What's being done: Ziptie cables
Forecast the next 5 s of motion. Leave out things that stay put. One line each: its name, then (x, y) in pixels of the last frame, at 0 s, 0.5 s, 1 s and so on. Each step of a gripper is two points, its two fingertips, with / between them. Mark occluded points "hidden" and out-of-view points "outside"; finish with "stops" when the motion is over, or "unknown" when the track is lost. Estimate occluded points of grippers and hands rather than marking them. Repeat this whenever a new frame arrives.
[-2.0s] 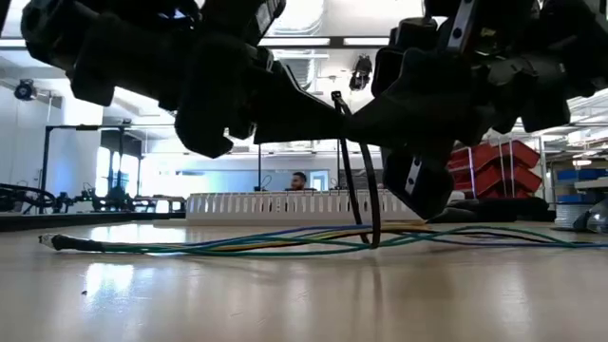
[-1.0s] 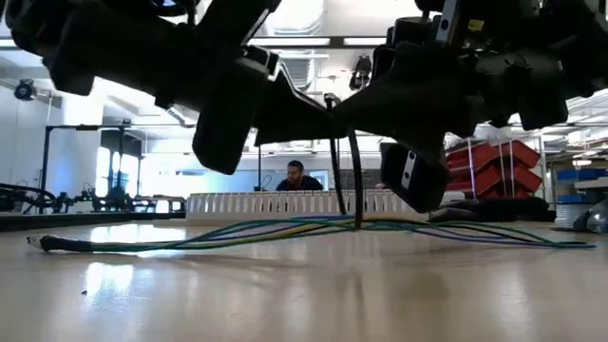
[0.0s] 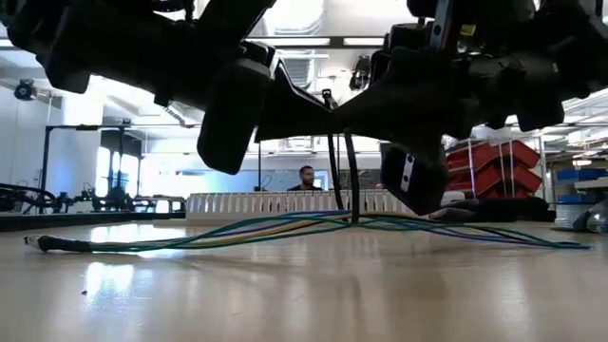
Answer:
bundle of coloured wires: (310, 226) (305, 226) (301, 226) (298, 226) (295, 226) (291, 226) (291, 226) (291, 228) (291, 234) stops
black zip tie: (341, 159) (337, 160) (332, 162) (327, 165) (322, 168) (317, 171) (316, 172) (317, 174) (318, 182) (319, 185) (319, 188)
left gripper: (342, 127)/(337, 123) (339, 132)/(334, 127) (335, 136)/(330, 131) (332, 141)/(327, 136) (329, 146)/(324, 141) (326, 151)/(321, 146) (324, 152)/(319, 148) (323, 154)/(318, 149) (324, 155)/(320, 150) (326, 157)/(321, 151) (325, 162)/(321, 157)
right gripper: (330, 114)/(332, 121) (325, 116)/(327, 122) (321, 118)/(323, 124) (315, 120)/(317, 126) (309, 122)/(311, 127) (303, 123)/(305, 129) (302, 123)/(303, 129) (301, 117)/(303, 130) (313, 93)/(314, 137) (336, 85)/(327, 145) (341, 96)/(339, 146)

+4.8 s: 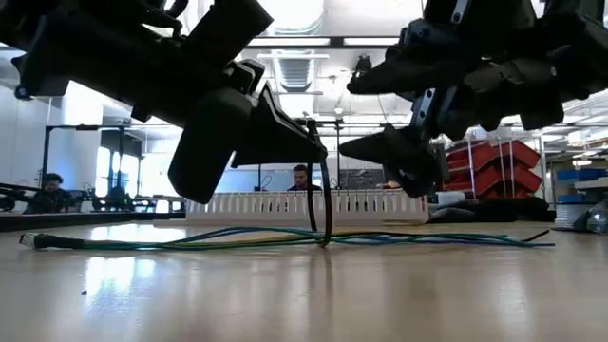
black zip tie: (319, 185) (319, 192) (316, 198) (316, 203) (324, 204) (322, 203) (321, 203) (321, 202) (330, 200) (349, 200) (357, 201)
left gripper: (327, 157)/(322, 151) (323, 171)/(318, 166) (317, 183)/(313, 178) (312, 191)/(310, 187) (316, 185)/(313, 180) (317, 185)/(313, 180) (318, 185)/(314, 180) (318, 184)/(314, 179) (308, 175)/(305, 170) (283, 153)/(280, 150) (303, 171)/(313, 161)
right gripper: (347, 87)/(338, 149) (332, 108)/(341, 141) (297, 145)/(323, 154) (290, 162)/(314, 165) (303, 166)/(321, 167) (300, 163)/(313, 164) (296, 161)/(306, 162) (296, 158)/(303, 159) (302, 158)/(307, 159) (307, 161)/(312, 162) (303, 166)/(309, 167)

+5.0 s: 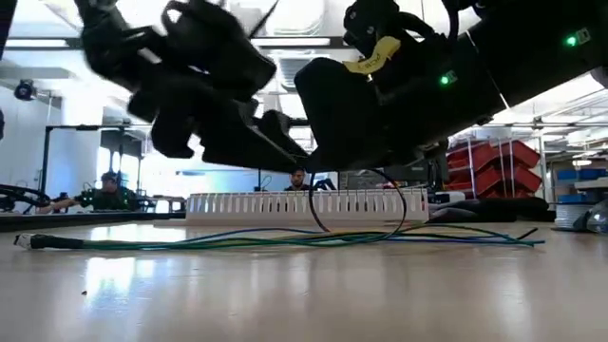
bundle of coloured wires: (285, 238) (285, 238) (285, 238) (286, 237) (288, 223) (295, 226) (301, 230) (303, 232) (295, 229) (281, 222) (269, 220)
black zip tie: (357, 201) (359, 201) (361, 201) (350, 200) (332, 192) (326, 197) (315, 201) (308, 201) (297, 200) (279, 199) (266, 198)
left gripper: (303, 171)/(313, 161) (320, 168)/(325, 162) (318, 167)/(322, 163) (289, 155)/(295, 149) (235, 163)/(239, 158) (220, 151)/(223, 146) (262, 156)/(270, 150) (308, 183)/(319, 177) (300, 201)/(310, 193) (271, 207)/(278, 200) (238, 212)/(244, 206)
right gripper: (303, 166)/(309, 167) (306, 168)/(312, 169) (307, 169)/(313, 170) (306, 165)/(312, 167) (312, 176)/(317, 177) (319, 185)/(324, 186) (320, 193)/(325, 195) (318, 198)/(324, 200) stops

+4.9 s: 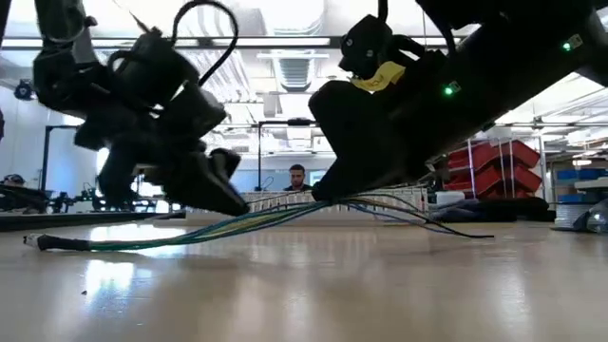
bundle of coloured wires: (266, 219) (280, 226) (291, 228) (314, 230) (329, 230) (322, 230) (313, 233) (301, 238) (289, 241) stops
black zip tie: (264, 199) (274, 194) (285, 195) (318, 208) (333, 211) (339, 202) (348, 194) (355, 205) (349, 222) stops
left gripper: (242, 215)/(249, 209) (220, 199)/(226, 194) (192, 207)/(204, 201) (181, 242)/(203, 235) (187, 247)/(200, 239) (171, 248)/(180, 240) (153, 248)/(163, 241) (139, 249)/(150, 241) (126, 250)/(138, 242) (121, 250)/(134, 242) (117, 251)/(129, 243)
right gripper: (313, 195)/(318, 198) (329, 206)/(335, 209) (342, 209)/(349, 212) (361, 212)/(368, 215) (375, 217)/(381, 219) (383, 213)/(389, 216) (391, 211)/(398, 214) (407, 210)/(416, 213) (418, 206)/(429, 209) (409, 209)/(419, 211) (401, 212)/(409, 214)

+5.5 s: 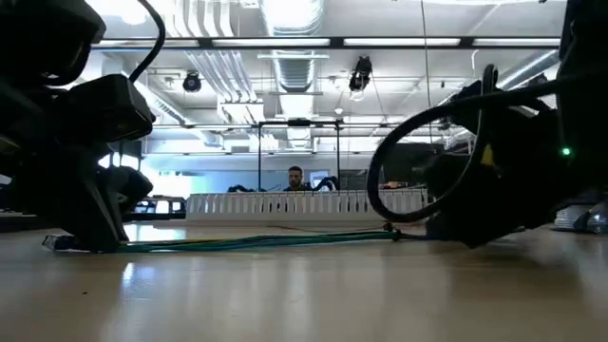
right gripper: (427, 231)/(434, 232) (413, 223)/(422, 224) (413, 223)/(420, 225) (412, 223)/(419, 225) (435, 224)/(441, 226) (458, 226)/(464, 228) (457, 232)/(465, 234) (444, 232)/(452, 234) (452, 231)/(459, 233) (472, 229)/(480, 230) (473, 228)/(481, 230)

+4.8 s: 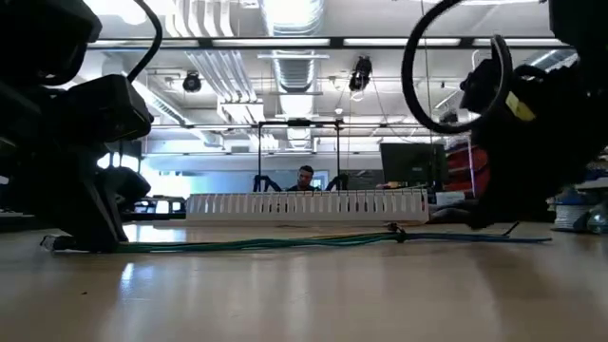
bundle of coloured wires: (296, 241) (298, 241) (298, 241) (298, 241) (298, 241) (298, 242) (292, 241) (287, 240) (278, 240) (268, 241) (258, 243)
black zip tie: (353, 227) (355, 226) (355, 226) (355, 226) (355, 226) (355, 226) (346, 229) (342, 227) (332, 226) stops
left gripper: (116, 251)/(128, 243) (116, 251)/(128, 243) (116, 251)/(128, 243) (116, 251)/(128, 243) (116, 251)/(128, 243) (116, 251)/(128, 243) (116, 251)/(128, 243) (116, 251)/(128, 243) (116, 251)/(128, 243) (103, 252)/(117, 244) (83, 254)/(99, 246)
right gripper: (468, 225)/(476, 227) (481, 233)/(488, 235) (496, 233)/(503, 235) (469, 195)/(478, 197) (373, 155)/(381, 161) (299, 250)/(295, 242) (329, 242)/(324, 237) (354, 226)/(348, 220) (355, 226)/(350, 220) (361, 218)/(355, 212) (373, 194)/(368, 188)

